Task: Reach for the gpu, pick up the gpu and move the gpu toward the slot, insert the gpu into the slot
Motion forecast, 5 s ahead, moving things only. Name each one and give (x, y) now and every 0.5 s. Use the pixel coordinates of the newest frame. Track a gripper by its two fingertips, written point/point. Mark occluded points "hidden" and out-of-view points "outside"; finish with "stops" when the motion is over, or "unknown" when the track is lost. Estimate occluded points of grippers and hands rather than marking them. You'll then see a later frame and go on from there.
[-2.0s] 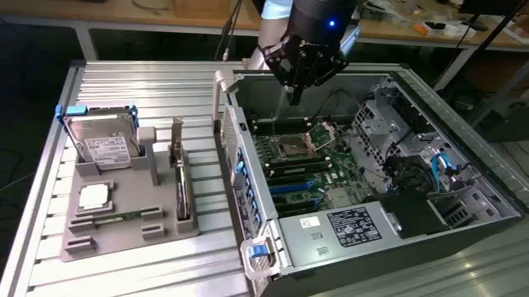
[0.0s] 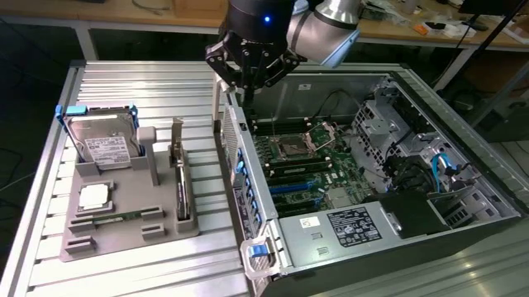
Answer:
gripper: (247, 102)/(246, 102) (235, 103)/(235, 103) (227, 103)/(227, 103) (216, 104)/(216, 104) (206, 104)/(205, 104) (194, 105)/(194, 105) (184, 105)/(184, 105) (173, 106)/(173, 106) (165, 106)/(165, 106) stops

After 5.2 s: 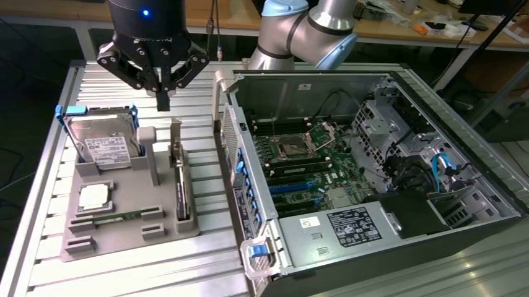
gripper: (165, 106)/(164, 106) (165, 106)/(164, 106) (168, 106)/(161, 106) (177, 105)/(151, 107) (178, 109)/(150, 111) (178, 114)/(151, 115) (178, 119)/(151, 121) (179, 126)/(151, 127) (179, 131)/(152, 133) (180, 136)/(153, 138) (180, 143)/(153, 145)

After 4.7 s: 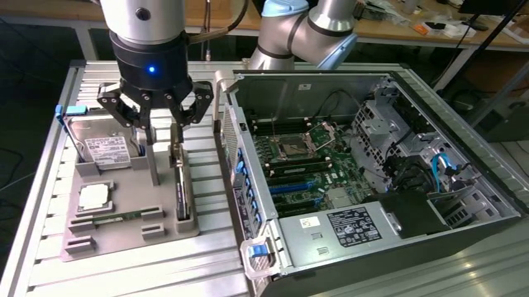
gripper: (180, 139)/(153, 141) (181, 146)/(154, 148) (187, 150)/(160, 152) (188, 154)/(161, 157) (188, 158)/(162, 160) (188, 161)/(162, 164) (188, 165)/(163, 167) (188, 168)/(164, 171) (189, 172)/(164, 174) (190, 174)/(166, 177) (192, 176)/(168, 179)

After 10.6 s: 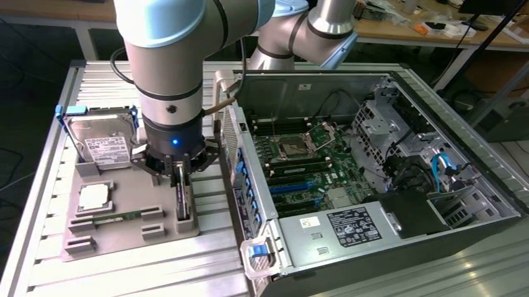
graphics card: (180, 178) (180, 177) (180, 176) (180, 175) (180, 172) (180, 169) (179, 165) (178, 159) (178, 152) (177, 144) (176, 134)
gripper: (187, 180)/(177, 181) (187, 180)/(177, 181) (186, 178)/(176, 179) (186, 176)/(176, 177) (186, 172)/(176, 173) (186, 167)/(175, 168) (185, 162)/(174, 163) (185, 155)/(174, 156) (184, 148)/(173, 149) (184, 140)/(171, 141) (183, 129)/(170, 130)

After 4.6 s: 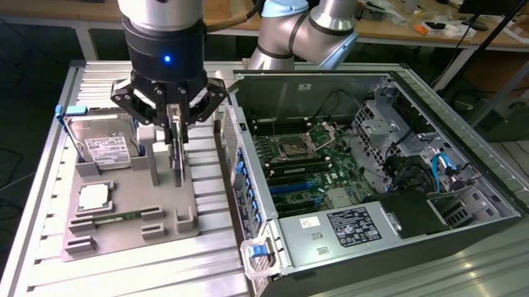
graphics card: (177, 143) (176, 132) (175, 123) (176, 119) (183, 117) (193, 115) (203, 114) (212, 114) (221, 114) (227, 113) (232, 110)
gripper: (183, 138)/(171, 139) (183, 127)/(170, 128) (182, 116)/(168, 116) (182, 110)/(168, 110) (192, 109)/(178, 110) (198, 107)/(184, 108) (208, 106)/(194, 107) (217, 106)/(204, 106) (225, 105)/(212, 105) (232, 104)/(219, 104) (237, 101)/(224, 102)

